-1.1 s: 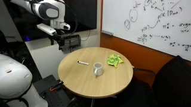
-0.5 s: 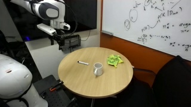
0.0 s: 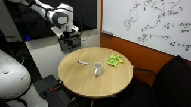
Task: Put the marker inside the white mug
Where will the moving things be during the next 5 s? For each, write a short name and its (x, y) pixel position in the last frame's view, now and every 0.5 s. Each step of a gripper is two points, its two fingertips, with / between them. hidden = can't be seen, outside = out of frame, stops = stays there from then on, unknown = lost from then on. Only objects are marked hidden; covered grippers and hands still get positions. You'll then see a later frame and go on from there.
white marker with black cap: (83, 63) (83, 63) (83, 63) (83, 63) (83, 63) (83, 63) (84, 63) (87, 60) (90, 58) (94, 56) (97, 57)
gripper: (70, 49)/(65, 44) (77, 52)/(76, 47) (78, 57)/(80, 52) (81, 61)/(84, 57) (81, 63)/(85, 59) (83, 64)/(84, 62) (83, 64)/(84, 63) (87, 61)/(87, 60) (90, 57)/(91, 57) (93, 57)/(95, 56) (96, 57)/(98, 57)

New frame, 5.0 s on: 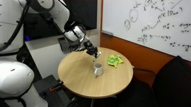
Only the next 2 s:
white marker with black cap: (97, 57) (100, 60) (98, 63) (98, 66) (98, 68)
gripper: (96, 57)/(98, 57) (100, 60)/(101, 60) (98, 63)/(99, 62) (95, 62)/(99, 60) (91, 58)/(96, 56)

